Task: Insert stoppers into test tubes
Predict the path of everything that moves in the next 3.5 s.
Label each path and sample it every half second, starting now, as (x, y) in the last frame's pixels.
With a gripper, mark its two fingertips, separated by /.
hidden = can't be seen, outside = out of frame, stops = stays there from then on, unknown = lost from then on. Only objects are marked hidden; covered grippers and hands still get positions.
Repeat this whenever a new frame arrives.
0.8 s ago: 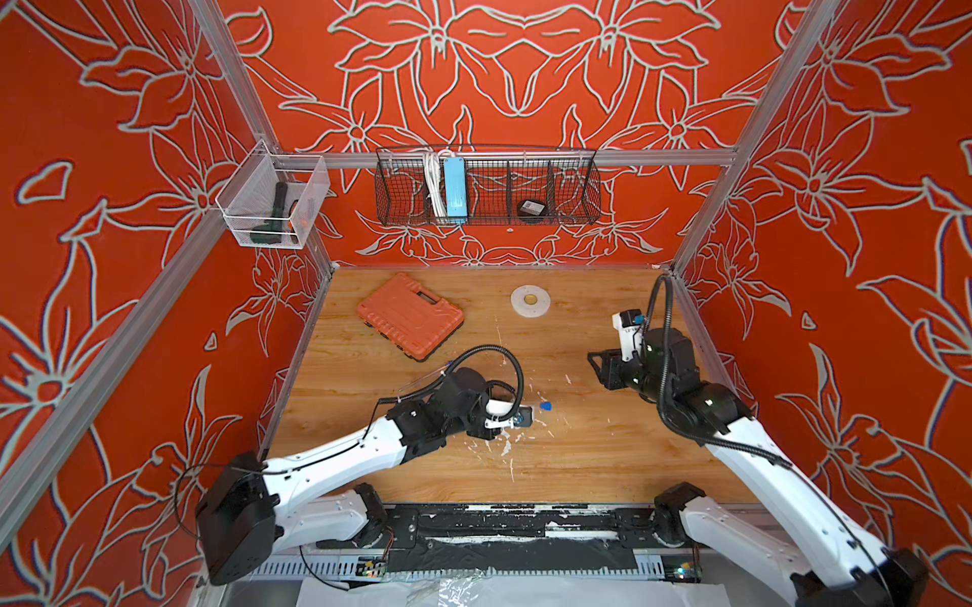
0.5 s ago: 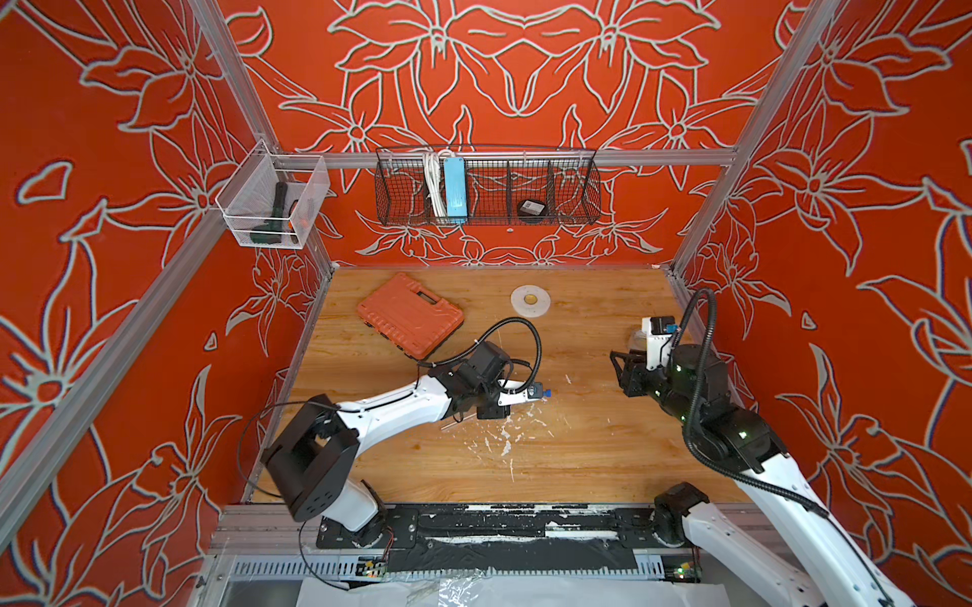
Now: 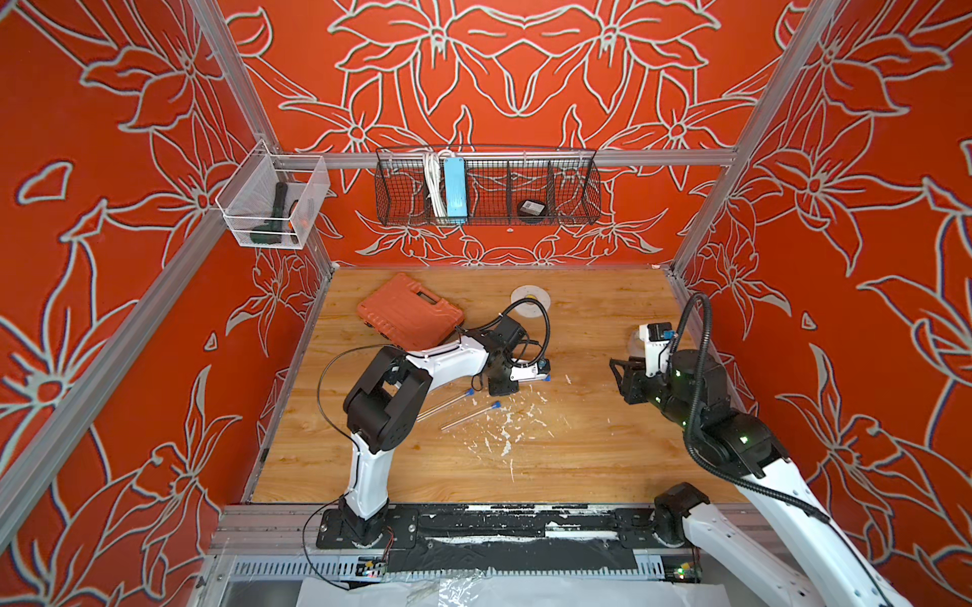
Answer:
left gripper: (515, 378)/(515, 387) (515, 376)/(515, 387) (509, 369)/(512, 380) (477, 357)/(486, 363) (410, 347)/(426, 344) (397, 362)/(415, 360) (386, 366)/(409, 365) (383, 360)/(409, 358)
right gripper: (611, 361)/(621, 390) (611, 364)/(621, 393) (610, 365)/(620, 394) (616, 357)/(622, 383) (629, 344)/(628, 368) (623, 351)/(622, 372) stops

